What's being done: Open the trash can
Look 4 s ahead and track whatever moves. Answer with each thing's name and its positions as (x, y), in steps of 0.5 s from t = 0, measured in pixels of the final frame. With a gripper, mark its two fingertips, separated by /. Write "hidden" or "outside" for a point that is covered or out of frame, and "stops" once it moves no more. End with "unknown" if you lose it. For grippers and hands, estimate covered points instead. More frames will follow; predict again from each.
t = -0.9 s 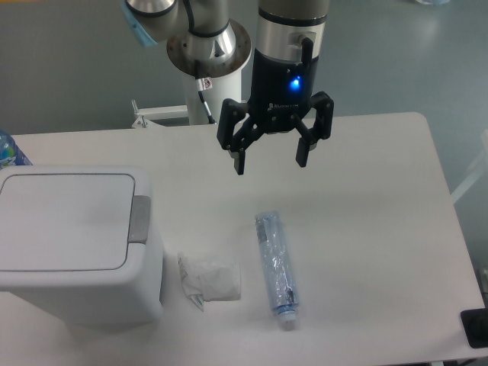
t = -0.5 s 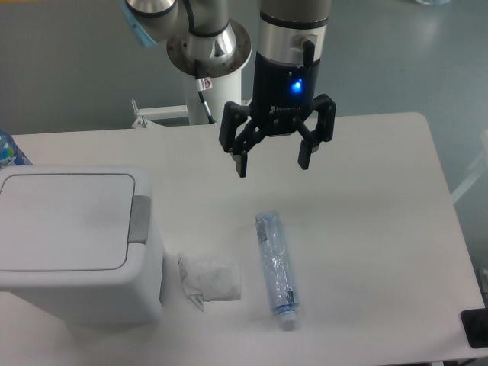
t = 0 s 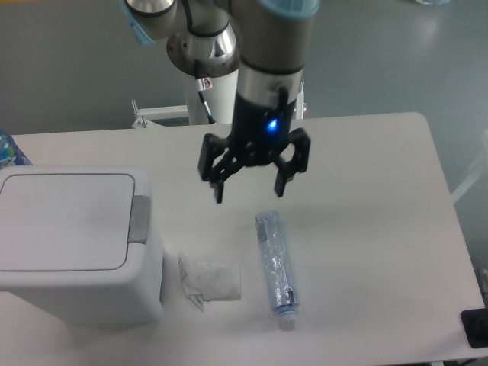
white trash can lid: (64, 221) (64, 221) (64, 221) (64, 221) (64, 221) (42, 217) (8, 210) stops
gripper: (278, 193)/(222, 199) (236, 217)/(180, 220) (210, 217)/(152, 220) (201, 219)/(144, 221) (199, 221)/(142, 222) (199, 222)/(143, 224) (200, 223)/(143, 225) (245, 216)/(183, 221) (318, 193)/(258, 205)

